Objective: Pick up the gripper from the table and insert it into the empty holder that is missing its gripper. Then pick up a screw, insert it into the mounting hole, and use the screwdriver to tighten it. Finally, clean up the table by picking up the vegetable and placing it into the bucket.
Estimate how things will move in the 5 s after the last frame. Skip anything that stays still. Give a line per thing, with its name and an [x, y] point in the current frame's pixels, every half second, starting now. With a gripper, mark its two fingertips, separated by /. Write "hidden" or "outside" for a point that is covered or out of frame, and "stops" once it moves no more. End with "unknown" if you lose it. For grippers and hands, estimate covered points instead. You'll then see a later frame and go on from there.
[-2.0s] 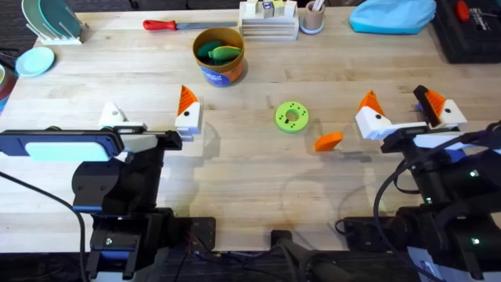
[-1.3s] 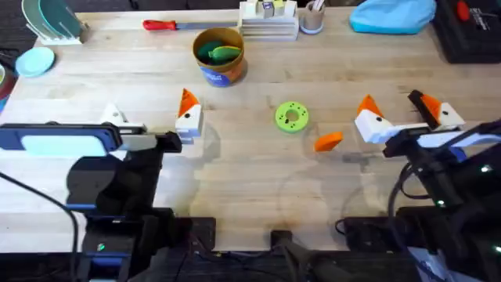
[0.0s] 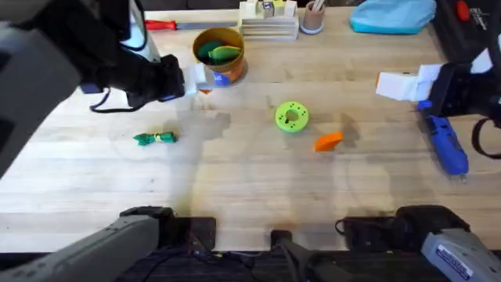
left gripper: [175, 67]/[208, 93] [153, 63]/[186, 84] [51, 0]/[182, 0] [33, 9]/[179, 8] [163, 52]/[253, 89] [180, 74]/[257, 110] [196, 97]/[261, 131] [200, 102]/[261, 136] stops
right gripper: [377, 80]/[417, 77] [377, 80]/[417, 77] [377, 80]/[417, 77] [377, 80]/[417, 77] [377, 80]/[417, 77] [377, 80]/[417, 77] [377, 80]/[417, 77] [377, 80]/[417, 77] [354, 109]/[394, 94] [325, 152]/[349, 116] [322, 153]/[336, 125]

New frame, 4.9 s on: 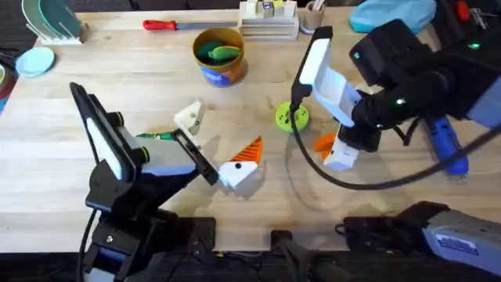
orange gripper finger: [328, 142] [328, 141] [332, 136] [307, 66] [265, 91] [229, 112] [222, 118] [218, 120] stops
left gripper: [200, 102]/[261, 136] [200, 102]/[261, 136] [200, 102]/[261, 136] [200, 102]/[261, 136] [200, 102]/[261, 136] [201, 102]/[262, 137] [202, 103]/[263, 139] [206, 104]/[265, 144] stops
right gripper: [321, 156]/[338, 124] [324, 143]/[330, 132] [326, 139]/[333, 128] [311, 71]/[318, 63] [270, 89]/[275, 91] [237, 104]/[240, 115] [230, 109]/[234, 119] [221, 111]/[226, 121] [212, 109]/[218, 120] [210, 108]/[216, 119] [207, 112]/[214, 125]

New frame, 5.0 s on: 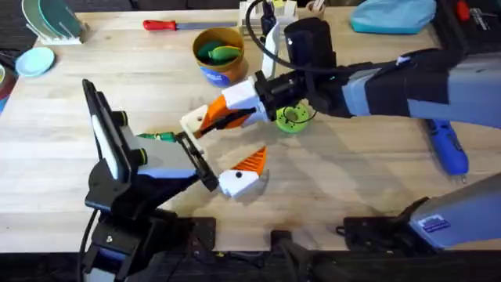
left gripper: [207, 105]/[265, 146] [243, 118]/[270, 156] stops
right gripper: [207, 112]/[214, 125] [205, 121]/[211, 132] [223, 85]/[234, 104] [272, 42]/[285, 62] [279, 114]/[296, 104] [281, 123]/[294, 114] [284, 124]/[290, 119] [287, 124]/[292, 121] [281, 104]/[285, 102] [273, 79]/[277, 77] [217, 112]/[222, 109]

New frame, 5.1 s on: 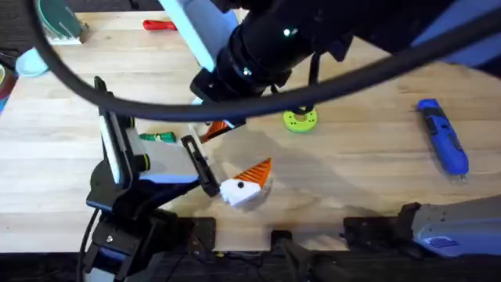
orange gripper finger: [223, 125] [223, 125] [223, 125] [223, 125] [223, 125] [223, 125] [223, 125] [225, 127] [234, 139] stops
small black screw: hidden hidden hidden hidden [207, 123] [207, 123] [207, 123] [209, 126] [217, 140] stops
left gripper: [246, 121]/[271, 157] [245, 120]/[271, 157] [244, 120]/[271, 157] [245, 120]/[271, 157] [246, 121]/[271, 157] [246, 121]/[271, 157] [246, 121]/[271, 157] [247, 123]/[269, 155] [255, 134]/[259, 143] stops
right gripper: [206, 118]/[211, 115] [206, 122]/[211, 119] [206, 125]/[211, 122] [212, 119]/[226, 105] [231, 115]/[255, 92] [295, 127]/[327, 101] [319, 151]/[353, 125] [312, 171]/[337, 131] [300, 167]/[326, 130] [331, 128]/[362, 107] [361, 113]/[394, 99]

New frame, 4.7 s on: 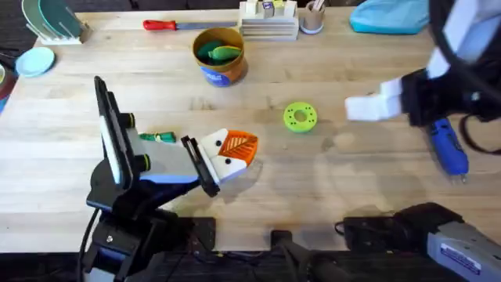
blue electric screwdriver: [444, 139] [444, 139] [444, 139] [447, 125] [455, 92] [463, 58] [381, 26] [317, 12] [252, 32] [224, 50] [207, 68]
right gripper: [348, 109]/[380, 96] [370, 116]/[403, 101] [392, 123]/[426, 107] [416, 110]/[443, 94] [443, 67]/[452, 54] [470, 24]/[461, 13] [383, 9]/[379, 5] [314, 0]/[314, 0] [240, 0]/[240, 0] [205, 26]/[206, 19] [182, 58]/[184, 44]

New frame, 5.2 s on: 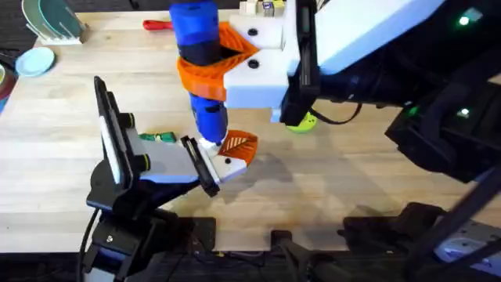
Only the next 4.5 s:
orange gripper finger: [236, 142] [236, 142] [236, 142] [236, 142] [236, 141] [236, 141] [236, 141] [236, 141] [230, 134] [225, 127]
small black screw: [218, 143] hidden hidden hidden hidden [218, 142] [218, 141] [218, 140] [213, 132] [208, 123]
blue electric screwdriver: [204, 71] [204, 74] [205, 74] [205, 74] [210, 70] [237, 65] [288, 67] [338, 69] [331, 70] [324, 72]
left gripper: [257, 136]/[258, 140] [257, 136]/[258, 140] [257, 136]/[258, 140] [257, 136]/[258, 140] [257, 136]/[258, 140] [257, 136]/[258, 140] [257, 136]/[258, 140] [257, 136]/[258, 140] [252, 129]/[263, 147] [246, 123]/[269, 154]
right gripper: [177, 64]/[180, 49] [179, 67]/[182, 51] [179, 67]/[182, 52] [179, 66]/[182, 51] [185, 63]/[188, 47] [216, 62]/[219, 46] [271, 70]/[275, 55] [326, 79]/[332, 63] [321, 86]/[330, 60] [317, 92]/[329, 57]

